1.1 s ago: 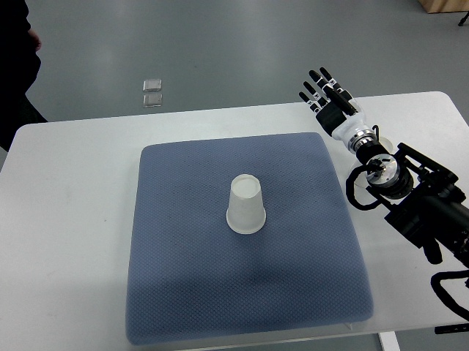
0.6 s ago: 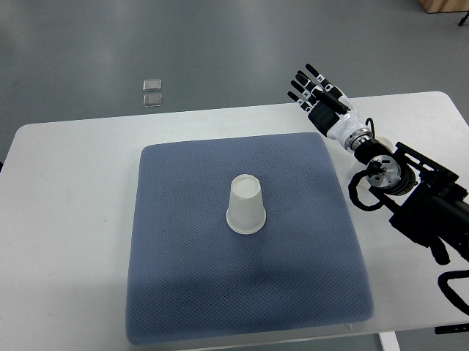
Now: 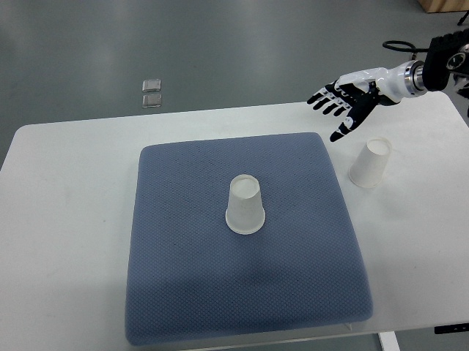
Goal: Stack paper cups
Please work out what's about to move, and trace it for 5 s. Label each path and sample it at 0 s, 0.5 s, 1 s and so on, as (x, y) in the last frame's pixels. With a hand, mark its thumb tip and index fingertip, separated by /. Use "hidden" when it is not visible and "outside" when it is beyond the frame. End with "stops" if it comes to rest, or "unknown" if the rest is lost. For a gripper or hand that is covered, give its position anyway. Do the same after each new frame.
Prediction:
white paper cup: (370, 163) (370, 163) (370, 163) (370, 163) (370, 163) (370, 163) (370, 163) (370, 163) (370, 164) (378, 137) (391, 84)
five-fingered robot hand: (332, 140)/(309, 102) (418, 95)/(377, 61) (435, 85)/(385, 46) (433, 130)/(392, 98) (403, 152)/(377, 117) (395, 160)/(372, 126) (385, 168)/(365, 135) (380, 171)/(362, 142) (377, 171)/(362, 147) (384, 141)/(369, 122) (400, 88)/(378, 69)

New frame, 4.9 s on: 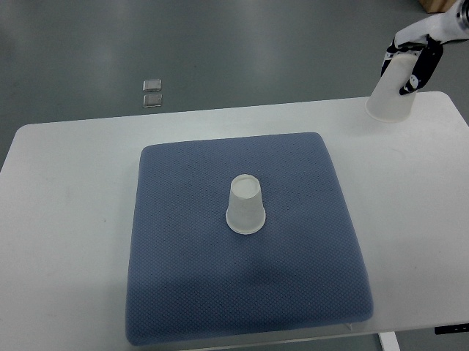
white paper cup: (394, 89) (380, 62) (245, 108) (236, 144) (236, 163) (240, 169) (241, 175) (240, 181) (243, 191) (245, 202) (246, 202)
five-fingered robot hand: (402, 93)/(382, 75) (392, 66)/(364, 47) (254, 112)/(227, 89) (243, 148)/(218, 127) (243, 167)/(218, 147) (246, 172)/(223, 152) (248, 179)/(226, 159) (247, 186)/(226, 166) (247, 192)/(225, 168) (248, 197)/(224, 169) (225, 98)/(213, 60)

